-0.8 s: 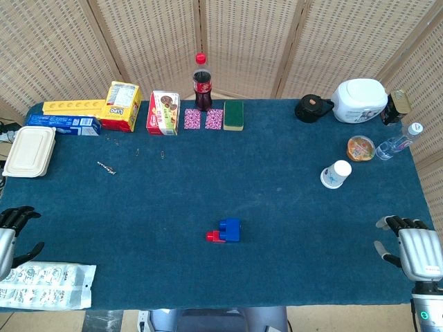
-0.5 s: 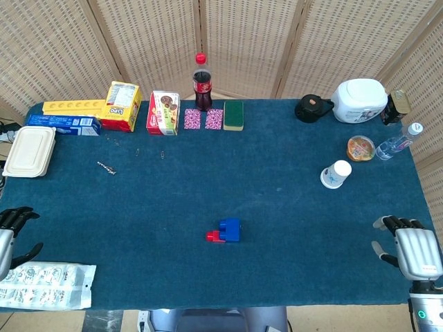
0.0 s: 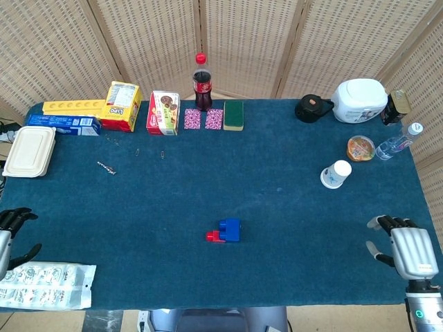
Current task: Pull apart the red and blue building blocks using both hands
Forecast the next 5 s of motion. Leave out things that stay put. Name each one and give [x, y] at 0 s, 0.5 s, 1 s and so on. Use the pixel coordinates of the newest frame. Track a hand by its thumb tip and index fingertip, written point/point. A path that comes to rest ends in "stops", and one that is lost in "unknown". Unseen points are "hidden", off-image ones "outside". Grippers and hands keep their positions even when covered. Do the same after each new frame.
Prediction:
red building block: [215, 237] [215, 237] [215, 237] [215, 237] [215, 236] [215, 235] [214, 234] [215, 231] [218, 229] [210, 225] [209, 217]
blue building block: [230, 230] [230, 230] [230, 230] [230, 230] [230, 229] [229, 228] [229, 228] [230, 226] [237, 224] [230, 221] [229, 215]
left robot hand: [41, 245]/[37, 217] [41, 239]/[39, 211] [39, 236]/[38, 208] [39, 234]/[37, 206] [34, 236]/[32, 208] [31, 238]/[28, 209] [32, 238]/[30, 210] [46, 236]/[47, 207] [107, 221]/[117, 196] [161, 216]/[173, 196] [181, 218]/[195, 200]
right robot hand: [368, 243]/[368, 225] [310, 239]/[304, 207] [274, 244]/[262, 204] [243, 246]/[227, 199] [235, 243]/[220, 199] [230, 242]/[216, 201] [229, 242]/[217, 209] [230, 241]/[221, 213] [237, 237]/[228, 207] [230, 232]/[221, 203] [229, 224]/[221, 195]

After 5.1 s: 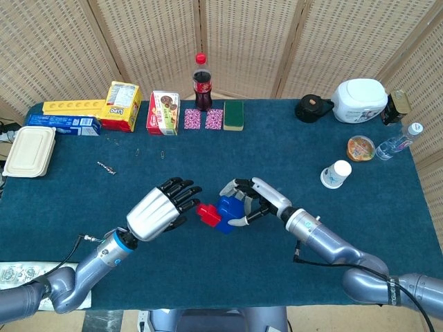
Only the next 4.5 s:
red building block: [209, 215] [208, 216] [207, 219] [198, 220] [162, 223] [141, 224] [138, 222] [143, 215] [129, 219] [129, 219]
blue building block: [229, 214] [228, 214] [230, 215] [232, 213] [239, 211] [248, 210] [259, 212] [261, 214] stops
left robot hand: [186, 219]/[199, 201] [198, 219]/[215, 203] [198, 223]/[213, 207] [189, 224]/[204, 207] [154, 228]/[168, 210] [133, 230]/[146, 210] [131, 227]/[144, 207] [130, 225]/[147, 194] [99, 222]/[110, 185] [59, 229]/[60, 188]
right robot hand: [229, 222]/[221, 194] [228, 223]/[219, 194] [230, 221]/[222, 196] [233, 220]/[226, 195] [240, 219]/[233, 194] [248, 221]/[242, 197] [256, 222]/[248, 189] [270, 210]/[262, 173] [305, 195]/[304, 168] [347, 203]/[351, 177]

